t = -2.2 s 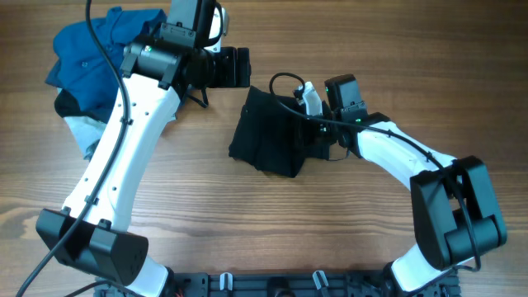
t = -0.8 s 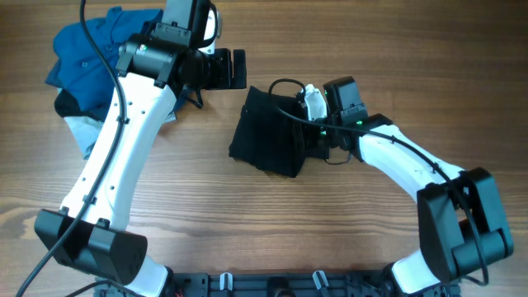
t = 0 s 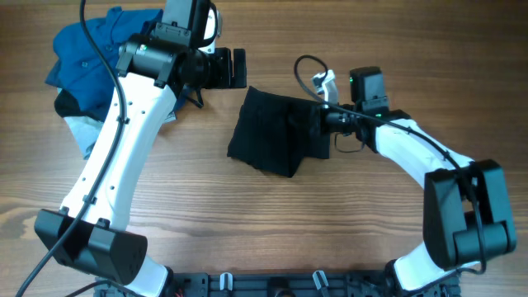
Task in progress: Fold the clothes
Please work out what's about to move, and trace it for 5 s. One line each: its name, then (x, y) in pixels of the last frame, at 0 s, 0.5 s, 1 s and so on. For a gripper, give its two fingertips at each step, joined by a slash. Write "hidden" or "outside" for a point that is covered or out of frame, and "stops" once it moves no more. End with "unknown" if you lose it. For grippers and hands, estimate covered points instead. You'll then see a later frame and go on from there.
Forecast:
black garment: (280, 131) (280, 131) (280, 131) (280, 131) (280, 131) (280, 131) (280, 131) (279, 132) (288, 127) (299, 124) (302, 126)
robot's left gripper: (200, 73)/(244, 72) (200, 73)/(244, 72) (200, 72)/(244, 72) (201, 71)/(244, 71) (204, 74)/(246, 73) (243, 106)/(278, 116) (213, 96)/(252, 100) stops
robot's right gripper: (290, 119)/(290, 119) (341, 86)/(345, 89) (372, 44)/(372, 44) (374, 40)/(374, 40) (350, 98)/(351, 102) (344, 117)/(354, 120) (290, 131)/(301, 128) (268, 136)/(283, 136) (285, 125)/(285, 125) (323, 122)/(324, 122) (353, 116)/(354, 116)

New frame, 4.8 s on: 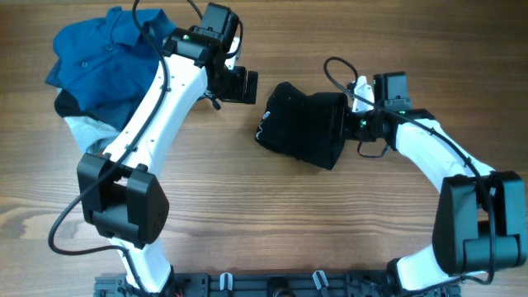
black garment: (303, 125) (302, 127) (301, 129) (299, 127) (299, 130) (299, 130) (299, 130) (302, 134) (212, 100) (122, 65) (108, 56)
robot's left gripper: (211, 93)/(251, 97) (246, 97)/(257, 97) (277, 141)/(278, 141) (257, 105)/(272, 105) (269, 106)/(277, 106) (231, 103)/(261, 98) (273, 126)/(286, 126) (282, 131)/(283, 131) (166, 14)/(168, 15) (89, 79)/(98, 70) (56, 62)/(65, 55)
robot's right gripper: (320, 123)/(340, 127) (328, 114)/(328, 114) (321, 143)/(321, 143) (329, 106)/(330, 106) (317, 137)/(317, 137) (321, 140)/(321, 140) (322, 140)/(322, 140) (330, 137)/(330, 137) (348, 107)/(348, 107) (345, 108)/(346, 108) (344, 106)/(344, 106)

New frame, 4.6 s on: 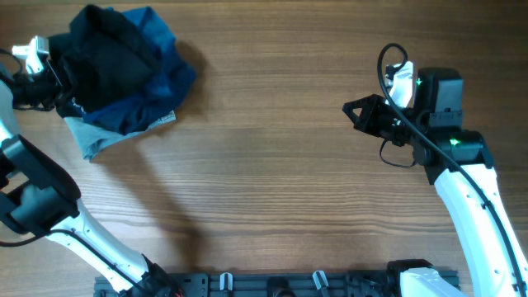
black garment: (104, 59) (110, 56) (115, 53) (112, 53) stops
robot's left gripper: (85, 86)/(99, 71) (46, 45)/(46, 45) (122, 38)/(122, 38) (113, 45)/(138, 40) (74, 95)/(129, 85) (80, 132)/(138, 122) stops
robot's right gripper: (345, 108)/(345, 108) (344, 103)/(344, 103) (344, 98)/(344, 98) (343, 100)/(344, 100) (371, 75)/(373, 74) (352, 101)/(392, 89) (361, 103)/(400, 104) (412, 152)/(469, 148) (380, 159)/(423, 161) (375, 158)/(411, 163) (375, 158)/(411, 164)

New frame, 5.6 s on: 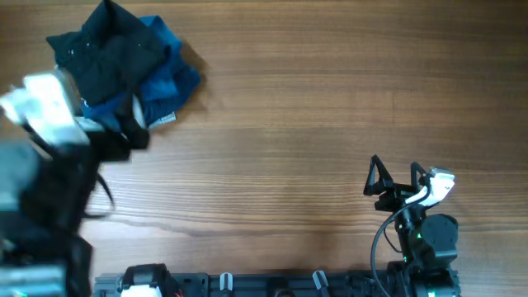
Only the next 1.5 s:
robot's left gripper: (76, 88)/(137, 86) (144, 164)/(187, 167) (150, 167)/(190, 168) (150, 167)/(190, 168)

